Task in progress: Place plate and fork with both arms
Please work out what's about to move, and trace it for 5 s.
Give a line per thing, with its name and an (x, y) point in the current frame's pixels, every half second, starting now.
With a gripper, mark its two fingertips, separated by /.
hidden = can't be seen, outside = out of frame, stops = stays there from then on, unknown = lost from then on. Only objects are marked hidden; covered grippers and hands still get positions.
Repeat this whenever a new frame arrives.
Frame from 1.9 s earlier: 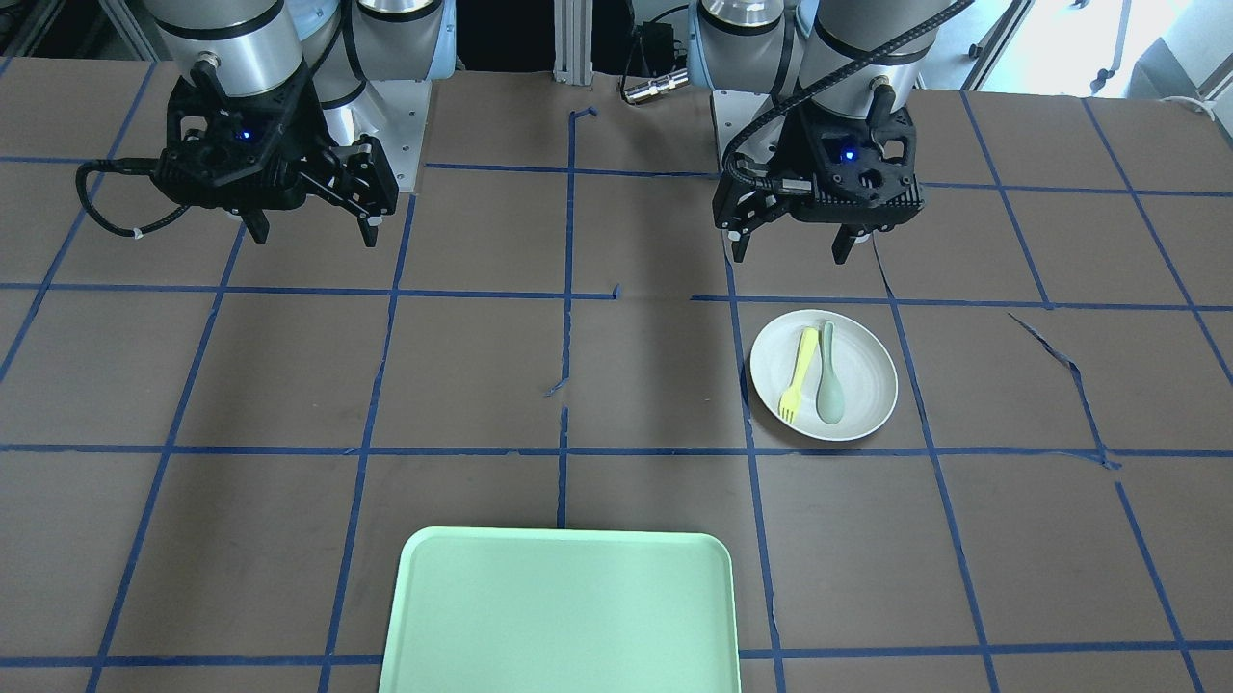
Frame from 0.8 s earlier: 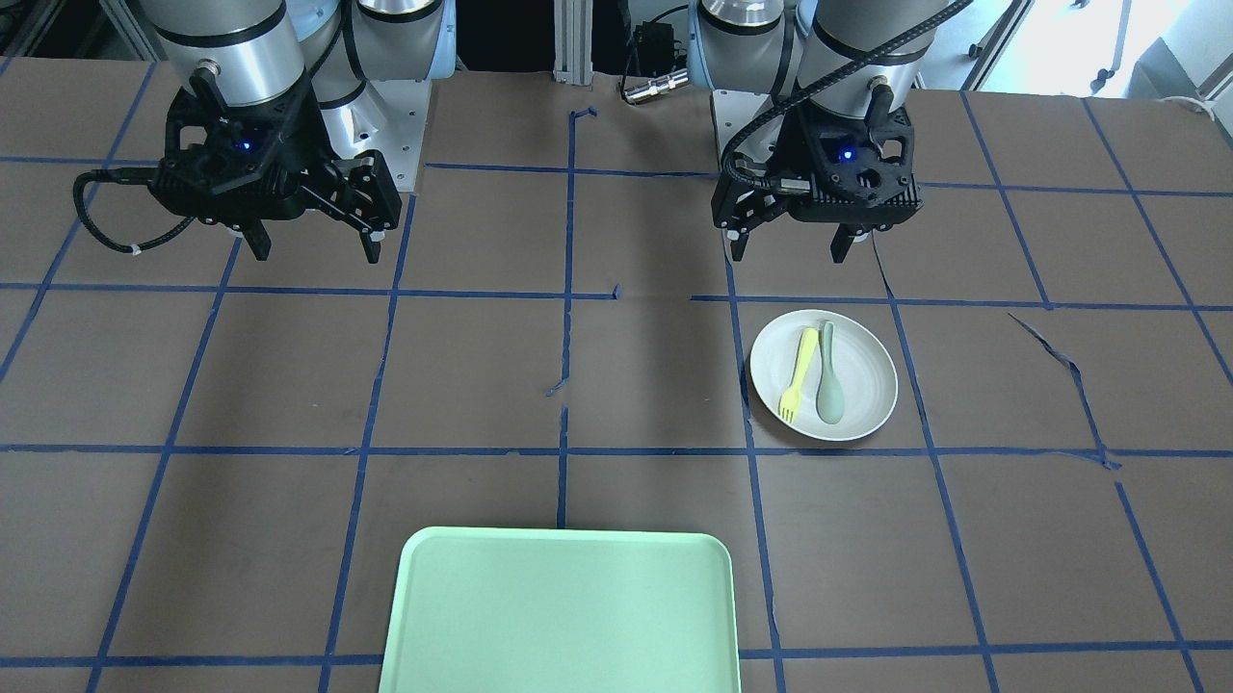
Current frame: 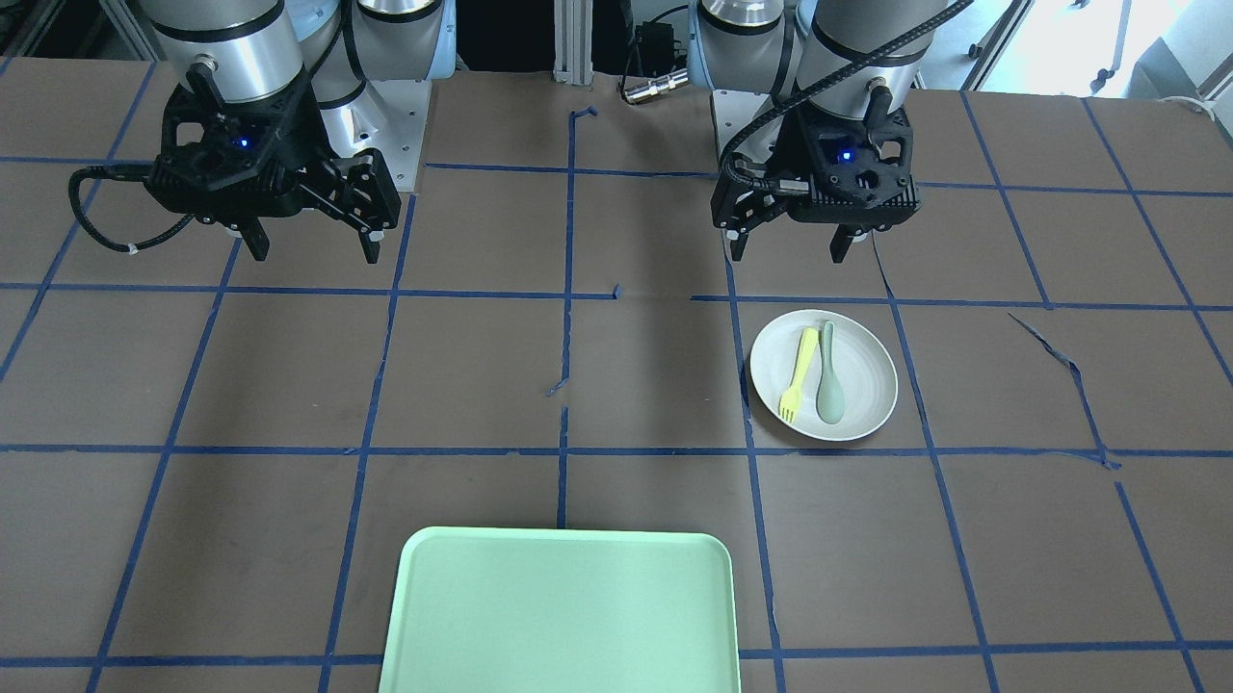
white round plate: (825, 375) (825, 375) (825, 375) (825, 375) (825, 375) (825, 375) (825, 375) (829, 375) (829, 387) (806, 422) (773, 466)
yellow plastic fork: (798, 373) (798, 373) (798, 373) (798, 373) (798, 373) (798, 373) (798, 373) (804, 375) (802, 387) (777, 421) (740, 465)
pale green spoon: (828, 375) (828, 375) (828, 375) (828, 375) (828, 375) (828, 375) (828, 375) (835, 375) (836, 386) (813, 419) (779, 463)
robot's left gripper: (830, 257)/(738, 256) (830, 258)/(739, 257) (860, 279)/(776, 278) (908, 324)/(841, 324) (912, 351)/(855, 349) (906, 362)/(864, 361) (890, 371)/(879, 371) (894, 371)/(890, 371) (896, 378)/(894, 378) (890, 397)/(888, 397) (854, 456)/(851, 456)

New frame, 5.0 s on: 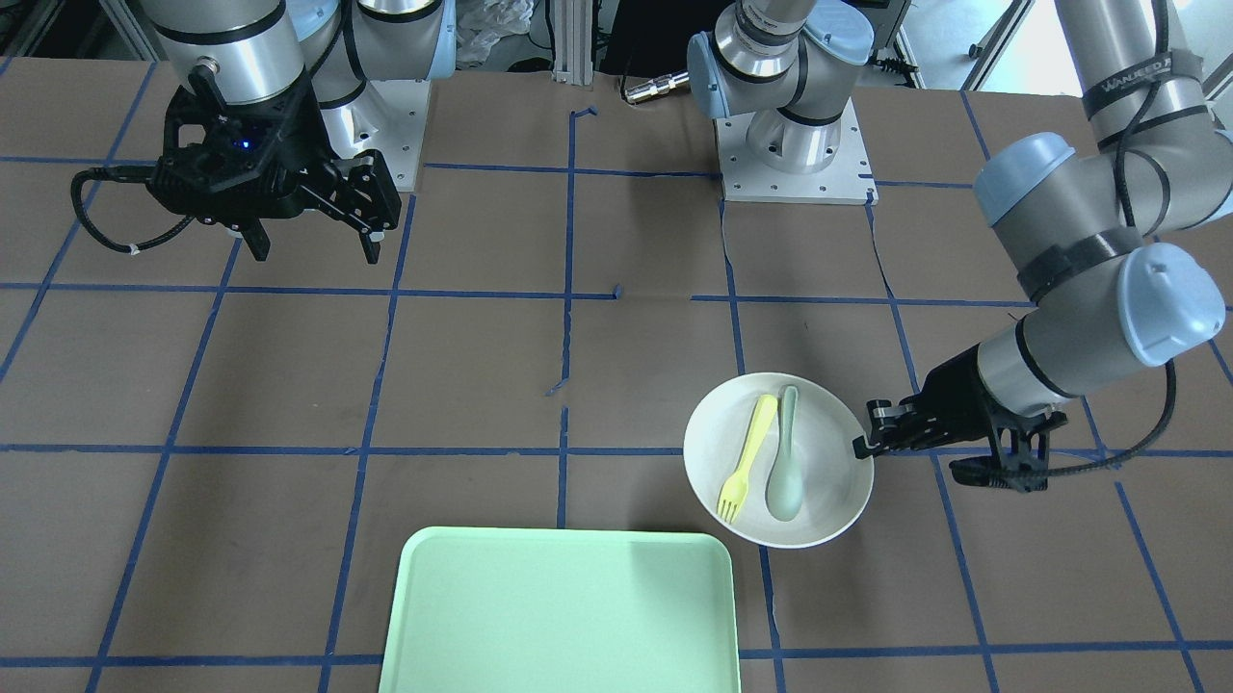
white round plate: (778, 460) (715, 536) (654, 608) (617, 632) (585, 652) (577, 649) (569, 646) stops
yellow plastic fork: (746, 458) (684, 538) (624, 614) (590, 636) (560, 654) (552, 650) (544, 646) stops
pale green spoon: (784, 456) (723, 533) (664, 606) (628, 630) (596, 650) (589, 647) (581, 644) stops
robot's left gripper: (859, 450)/(856, 449) (794, 527)/(791, 527) (740, 594)/(736, 595) (691, 627)/(688, 627) (669, 639)/(666, 640) (654, 634)/(651, 635) (648, 631)/(645, 632) (648, 631)/(645, 632) (649, 629)/(645, 630) (673, 617)/(633, 621) (760, 567)/(686, 573)

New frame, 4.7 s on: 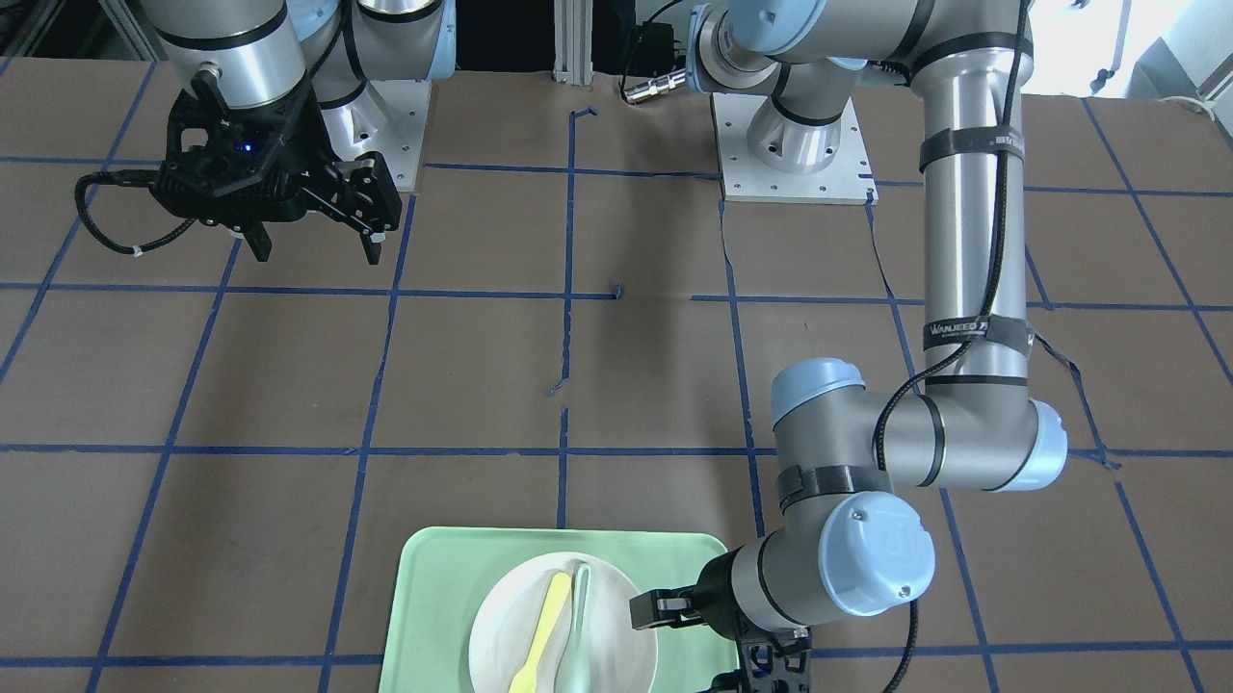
robot's left gripper: (696, 612)/(640, 617) (804, 520)/(727, 524) (870, 374)/(781, 377) (847, 278)/(753, 274) (841, 267)/(748, 263) (838, 268)/(746, 264) stops
robot's right gripper: (373, 259)/(272, 256) (373, 259)/(272, 255) (373, 259)/(272, 255) (373, 259)/(272, 256) (375, 277)/(274, 273) (430, 398)/(335, 397) (497, 529)/(406, 533) (526, 619)/(442, 607) (546, 673)/(473, 645) (562, 673)/(504, 641) (553, 664)/(521, 648)

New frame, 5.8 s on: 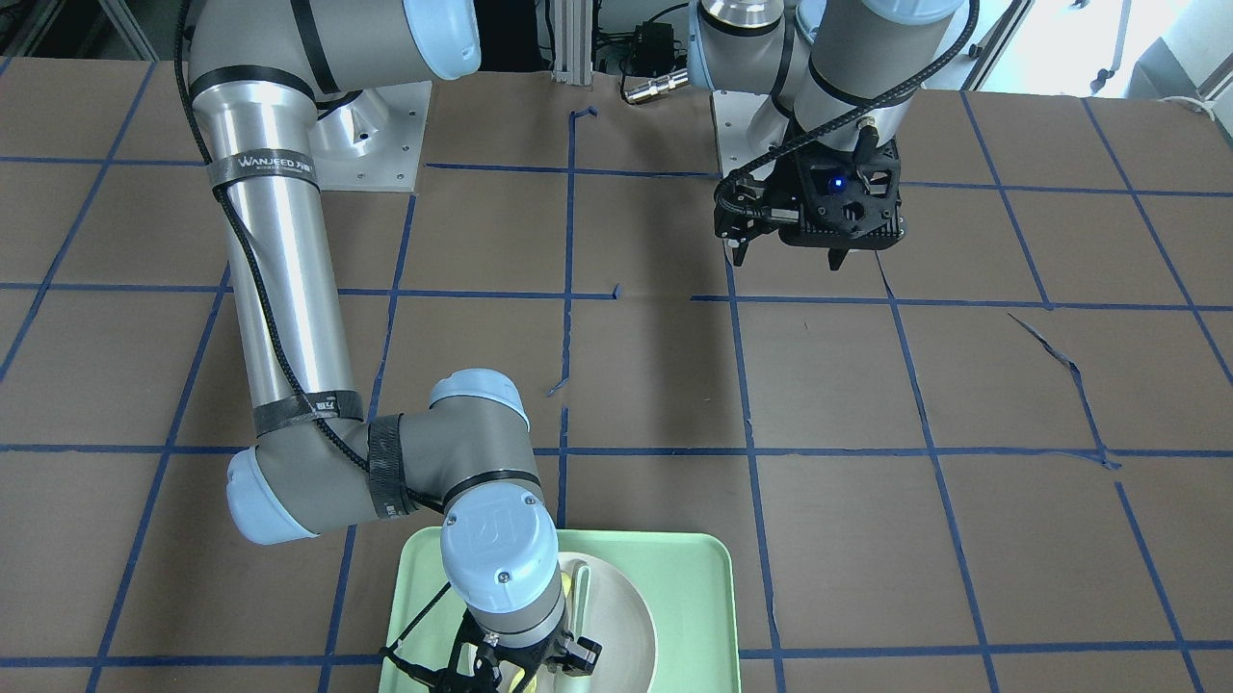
yellow plastic fork: (537, 643) (538, 642) (540, 641) (541, 639) (490, 621) (439, 603) (437, 618) (436, 633) stops
robot's right gripper: (554, 663)/(526, 649) (546, 655)/(527, 646) (541, 652)/(529, 646) (541, 647)/(528, 643) (512, 601)/(498, 601) (445, 606)/(431, 607) (438, 633)/(424, 633) (443, 641)/(427, 642) (455, 616)/(373, 621) (384, 442)/(288, 444) (352, 283)/(257, 275)

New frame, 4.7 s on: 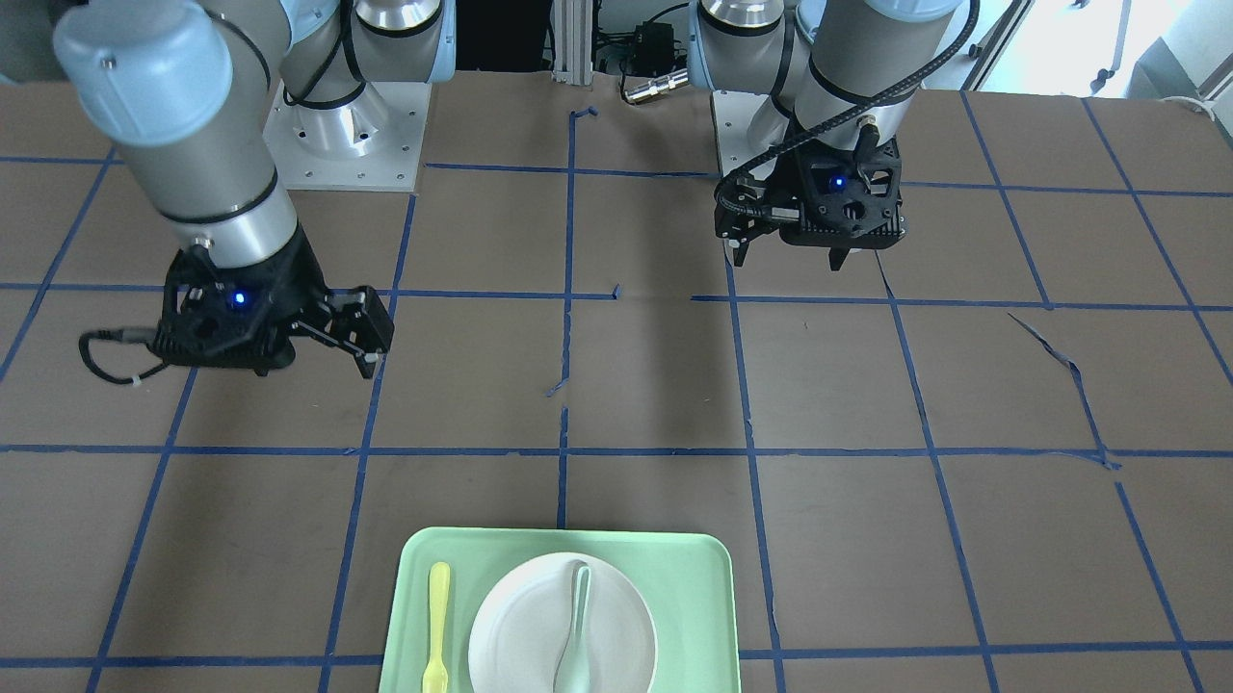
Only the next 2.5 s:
robot's left gripper: (828, 264)/(740, 260) (829, 261)/(741, 257) (838, 238)/(747, 234) stops
robot's right gripper: (367, 370)/(271, 367) (352, 260)/(257, 250) (355, 243)/(259, 234) (373, 241)/(275, 235) (372, 237)/(274, 232) (368, 252)/(268, 246)

